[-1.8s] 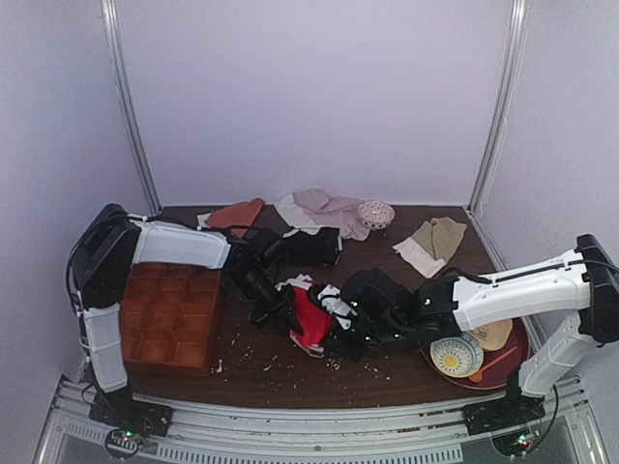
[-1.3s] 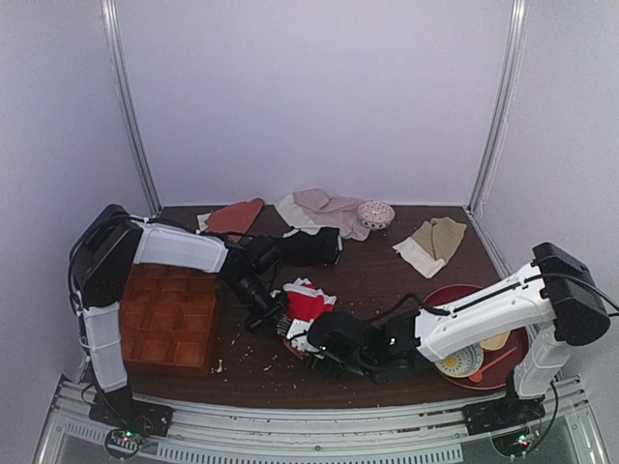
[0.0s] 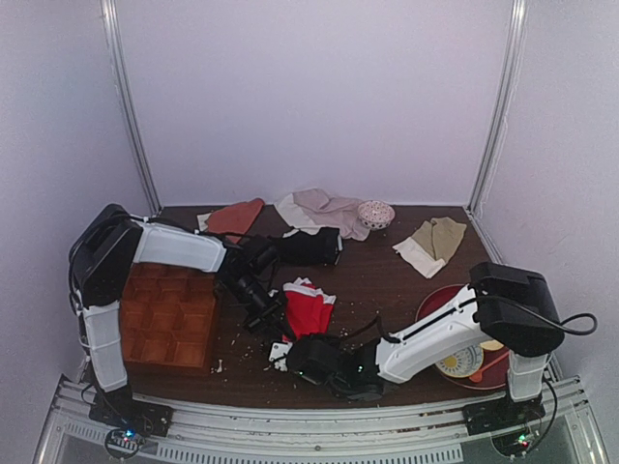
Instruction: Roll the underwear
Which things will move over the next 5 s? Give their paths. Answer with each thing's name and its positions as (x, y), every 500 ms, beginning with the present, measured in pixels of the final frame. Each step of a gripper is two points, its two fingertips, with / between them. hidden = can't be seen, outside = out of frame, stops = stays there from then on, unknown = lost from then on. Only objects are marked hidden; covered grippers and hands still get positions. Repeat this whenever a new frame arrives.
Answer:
red underwear with white trim: (306, 316) (306, 316) (305, 317) (303, 318) (299, 322) (294, 328) (293, 327) (293, 326) (292, 328) (291, 332) (290, 334)
left gripper: (290, 339)/(294, 336) (289, 339)/(293, 336) (284, 334)/(289, 328) (278, 332)/(284, 322) (270, 331)/(277, 322) (262, 320)/(270, 316) (250, 307)/(262, 300) (243, 307)/(257, 298) (245, 321)/(256, 315) (249, 333)/(258, 328) (253, 333)/(261, 327)
right gripper: (313, 354)/(329, 358) (313, 353)/(328, 357) (308, 355)/(323, 361) (302, 351)/(317, 360) (293, 345)/(306, 352) (285, 355)/(293, 357) (284, 352)/(289, 354) (284, 348)/(289, 349) (283, 350)/(288, 351) (282, 354)/(287, 355) (282, 359)/(286, 359)

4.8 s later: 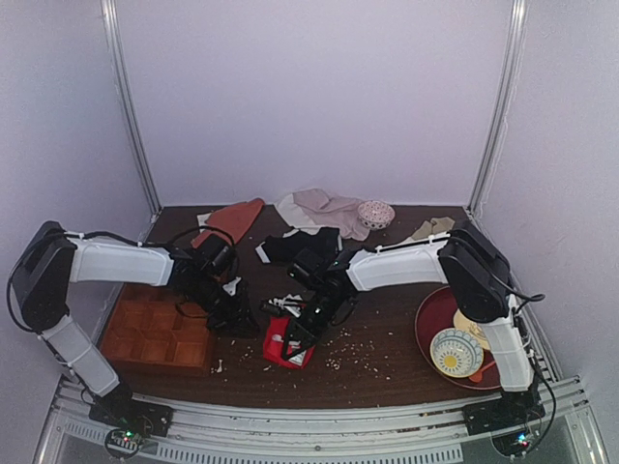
left gripper: (253, 337)/(260, 332) (253, 328)/(261, 321) (256, 334)/(264, 329) (263, 345)/(272, 338) (269, 348)/(276, 342) (272, 351)/(278, 346) stops
right gripper: (282, 358)/(287, 359) (280, 360)/(285, 361) (280, 360)/(285, 361) (280, 360)/(285, 361) (280, 360)/(285, 361) (280, 360)/(285, 361) (280, 360)/(285, 361) (280, 360)/(285, 361) (279, 359)/(284, 361) (280, 347)/(285, 349) (281, 333)/(287, 336)

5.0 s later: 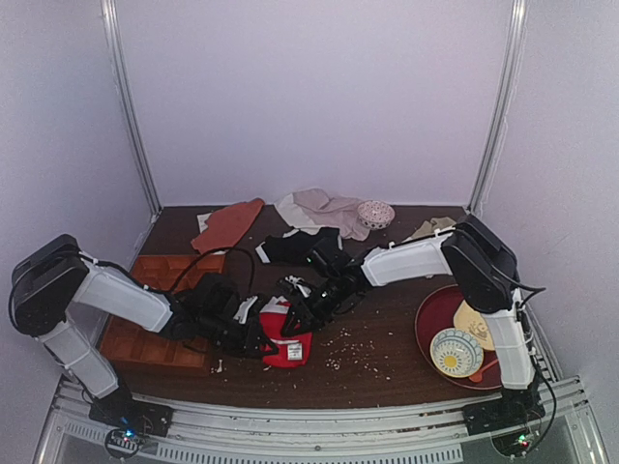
red underwear with white trim: (286, 334) (287, 336) (286, 337) (285, 339) (285, 340) (286, 341) (291, 346) stops
left gripper: (274, 354)/(279, 350) (273, 356)/(278, 351) (271, 358)/(276, 353) (269, 361)/(274, 356) (270, 365)/(274, 360) (270, 367)/(275, 362) (273, 371)/(278, 366) (275, 374)/(280, 369) stops
right gripper: (281, 334)/(287, 336) (281, 330)/(287, 332) (280, 329)/(286, 331) (280, 329)/(286, 331) (280, 329)/(286, 331) (280, 329)/(286, 331) (300, 325)/(308, 328) (293, 350)/(305, 355) (283, 362)/(298, 367) (294, 376)/(309, 381) (293, 378)/(310, 384)

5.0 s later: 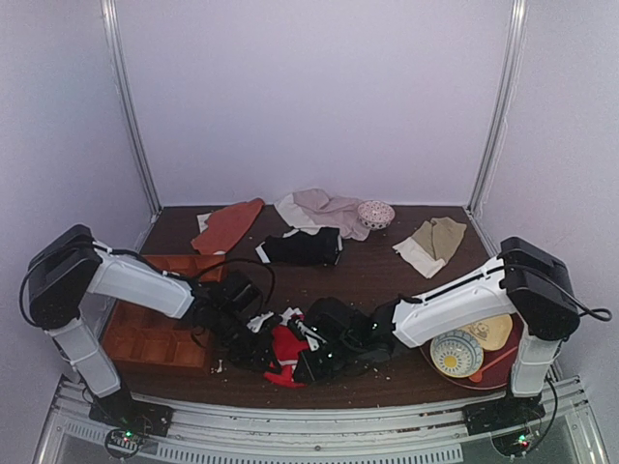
left gripper: (277, 374)/(281, 370) (277, 378)/(282, 374) (277, 380)/(282, 376) (277, 381)/(282, 377) (278, 381)/(282, 377) (278, 381)/(282, 377) (272, 375)/(278, 371) (265, 368)/(274, 362) (261, 359)/(273, 350) (263, 350)/(276, 343) (271, 355)/(281, 349)
right gripper: (293, 378)/(310, 384) (291, 384)/(315, 402) (292, 388)/(317, 401) (293, 389)/(317, 397) (293, 389)/(317, 396) (293, 389)/(317, 396) (292, 393)/(317, 405) (290, 394)/(316, 410) (291, 388)/(319, 402) (294, 380)/(321, 395) (295, 378)/(322, 392)

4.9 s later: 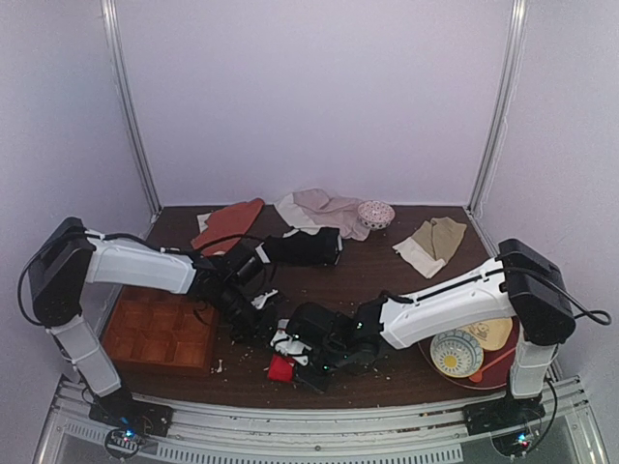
left gripper: (266, 348)/(279, 342) (275, 366)/(282, 361) (277, 371)/(281, 367) (276, 371)/(281, 368) (276, 372)/(280, 369) (276, 372)/(280, 369) (275, 372)/(280, 368) (275, 372)/(280, 367) (273, 370)/(279, 365) (266, 352)/(274, 347) (263, 356)/(270, 353)
right gripper: (295, 378)/(322, 392) (295, 381)/(322, 392) (295, 383)/(317, 388) (293, 385)/(302, 387) (295, 384)/(300, 386) (296, 383)/(301, 385) (298, 381)/(303, 383) (299, 380)/(304, 382) stops

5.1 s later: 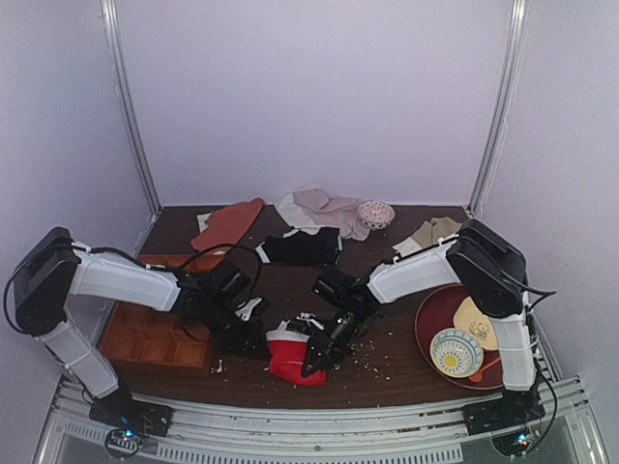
left gripper: (263, 360)/(270, 357) (269, 360)/(275, 356) (272, 359)/(277, 354) (266, 351)/(273, 346) (269, 356)/(276, 350) (279, 369)/(286, 363) (287, 368)/(293, 363) stops

